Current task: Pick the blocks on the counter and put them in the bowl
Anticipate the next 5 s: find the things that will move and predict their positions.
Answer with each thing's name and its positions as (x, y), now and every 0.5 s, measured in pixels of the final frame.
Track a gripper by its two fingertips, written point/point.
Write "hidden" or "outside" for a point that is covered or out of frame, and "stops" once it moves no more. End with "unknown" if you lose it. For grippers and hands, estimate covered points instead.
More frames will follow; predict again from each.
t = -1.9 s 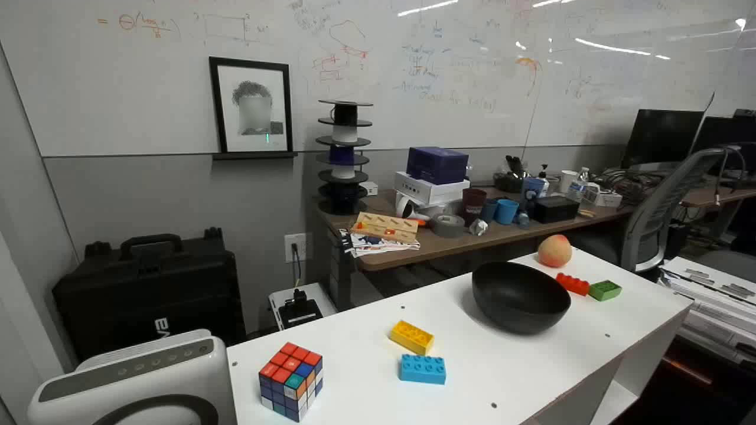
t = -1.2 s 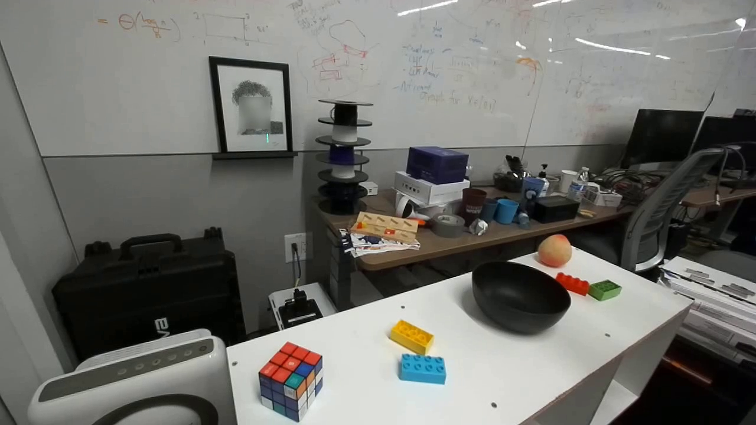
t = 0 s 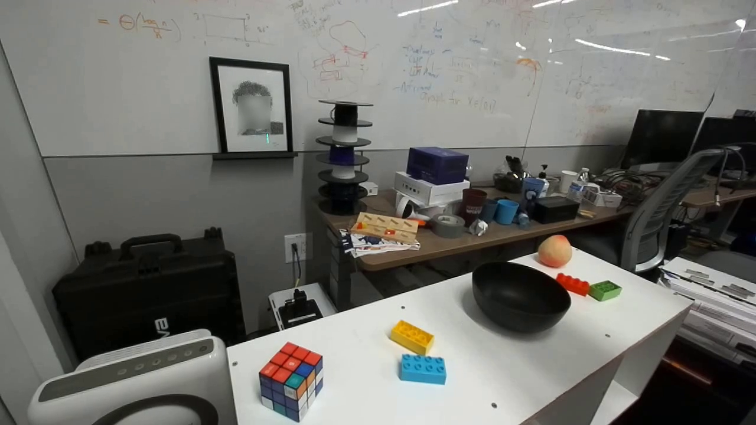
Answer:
blue toy block: (422, 369) (422, 369) (422, 369) (422, 369) (420, 365) (419, 360) (417, 355) (474, 269) (530, 182) (533, 229) (528, 276)
gripper: outside (689, 278)/(707, 340) (534, 319)/(547, 380) (443, 339)/(445, 400) (422, 345)/(419, 399) (413, 366)/(411, 389) (410, 347)/(408, 367) (430, 227)/(421, 239) (529, 178)/(517, 184) (539, 236)/(526, 241) (535, 255)/(516, 261)

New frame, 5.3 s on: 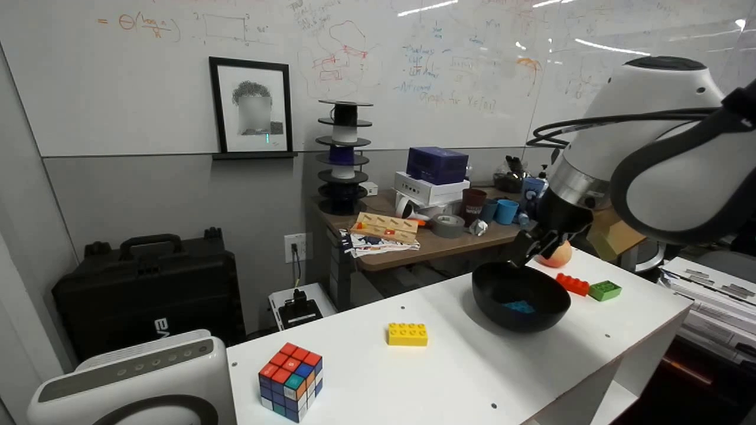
yellow toy block: (408, 334) (408, 334) (408, 334) (408, 334) (408, 334) (408, 334) (405, 334) (399, 336) (399, 336) (398, 331) (422, 294)
gripper: (541, 257)/(513, 272) (490, 302)/(471, 340) (457, 335)/(457, 389) (429, 319)/(446, 371) (410, 303)/(432, 353) (417, 295)/(435, 342) (418, 297)/(429, 344) (409, 315)/(416, 362) (413, 321)/(416, 367) (411, 330)/(411, 353) (409, 329)/(408, 349)

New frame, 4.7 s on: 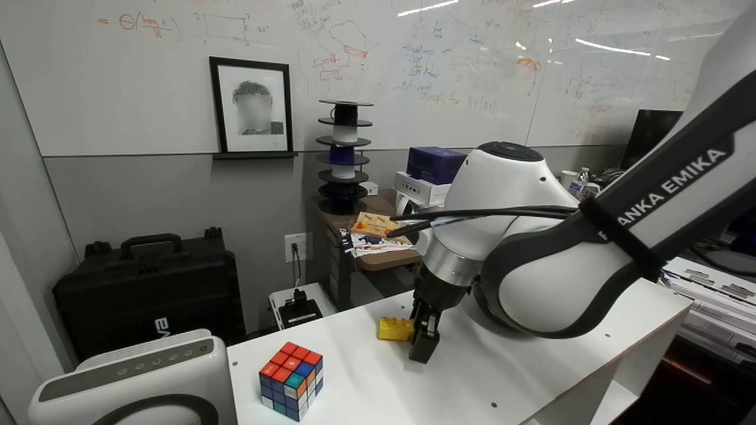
yellow toy block: (398, 329) (434, 276) (469, 223) (504, 195) (540, 216) (543, 227) (528, 285) (523, 300) stops
gripper: (410, 330)/(409, 349) (406, 323)/(404, 342) (443, 244)/(436, 260) (540, 195)/(529, 208) (588, 237)/(575, 247) (562, 244)/(546, 248) (533, 228)/(502, 233) (571, 197)/(535, 201) (705, 159)/(668, 157) (742, 152)/(706, 148) (748, 157)/(713, 153)

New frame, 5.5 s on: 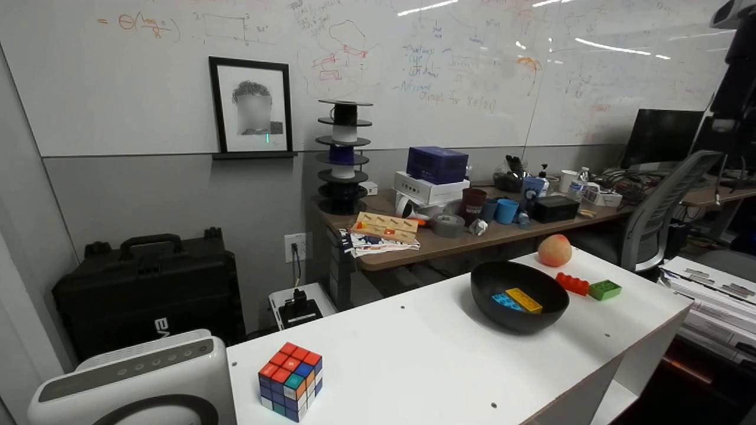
red toy block: (573, 284) (573, 284) (573, 284) (573, 284) (573, 284) (573, 284) (575, 276) (553, 276) (531, 275) (510, 276) (505, 283)
gripper: (735, 155)/(718, 152) (657, 195)/(645, 203) (615, 233)/(605, 247) (591, 250)/(583, 264) (579, 265)/(571, 279) (576, 283)/(570, 292) (578, 277)/(574, 282) (554, 247)/(548, 250) (533, 277)/(528, 281) (514, 271)/(508, 276) (525, 233)/(513, 241)

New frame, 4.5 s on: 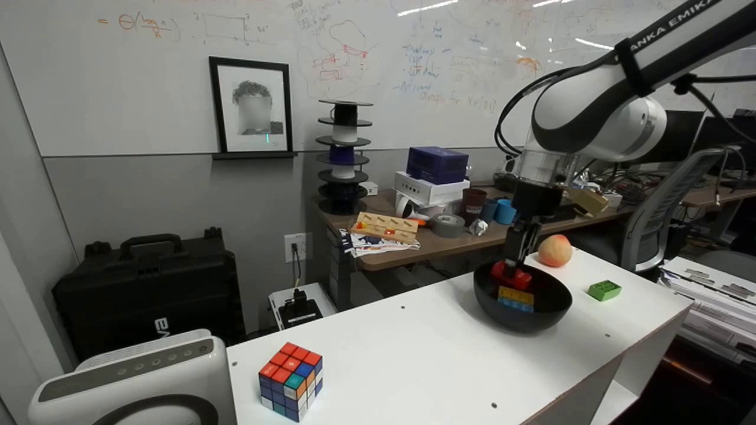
red toy block: (510, 275) (505, 283) (500, 290) (495, 297) stops
gripper: (515, 273)/(509, 278) (524, 236)/(512, 245) (579, 164)/(560, 158) (649, 167)/(620, 156) (611, 203)/(574, 187) (616, 223)/(575, 203) (640, 233)/(596, 213) (641, 239)/(596, 220) (653, 266)/(607, 247) (656, 300)/(608, 284) (645, 307)/(597, 292)

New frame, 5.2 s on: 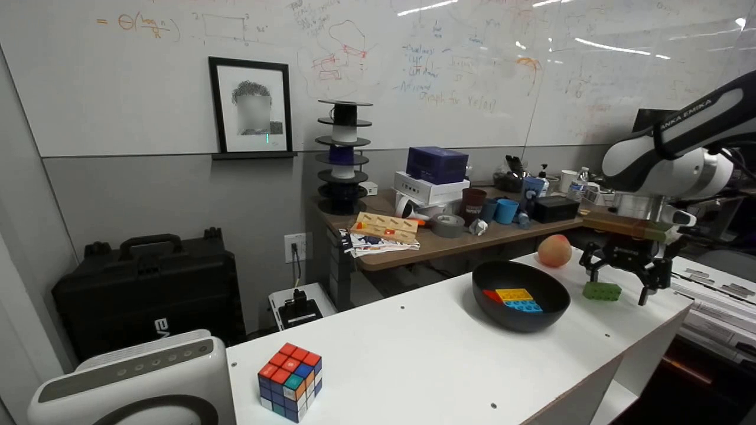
green toy block: (601, 292) (601, 292) (601, 283) (600, 273) (567, 274) (591, 261) (584, 246) (555, 248) (506, 282) (500, 284) (497, 284)
gripper: (642, 306)/(596, 291) (625, 307)/(588, 295) (611, 297)/(598, 292) (614, 284)/(600, 279) (569, 286)/(555, 280) (590, 268)/(576, 261) (585, 255)/(570, 247) (558, 257)/(545, 249) (530, 283)/(509, 270) (550, 285)/(510, 261) (664, 289)/(611, 267)

